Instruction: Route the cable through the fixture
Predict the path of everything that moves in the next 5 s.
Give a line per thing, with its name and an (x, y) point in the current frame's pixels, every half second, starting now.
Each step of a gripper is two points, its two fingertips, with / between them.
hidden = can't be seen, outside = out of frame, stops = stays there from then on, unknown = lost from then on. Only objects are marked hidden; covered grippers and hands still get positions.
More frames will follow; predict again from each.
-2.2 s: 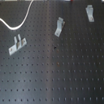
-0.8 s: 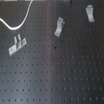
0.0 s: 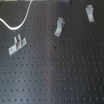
white cable: (17, 20) (23, 19) (29, 18) (31, 18) (34, 18) (35, 18) (35, 18) (38, 15) (44, 14) stops
robot gripper: outside outside outside outside outside outside outside outside (92, 6)/(92, 5) (90, 7)/(91, 5) (89, 8)/(90, 6)

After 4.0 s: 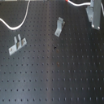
white cable: (44, 14) (44, 14) (44, 14) (44, 14) (46, 14) (47, 14) (48, 14) (48, 14) (48, 14) (49, 14) (49, 15)
robot gripper: (92, 6)/(92, 5) (90, 7)/(91, 5) (89, 8)/(90, 6) (88, 9)/(88, 7) (86, 10)/(87, 8) (85, 10)/(86, 8) (84, 10)/(86, 8) (84, 10)/(85, 8) (83, 11)/(84, 9) (81, 12)/(83, 10) (80, 12)/(82, 10)

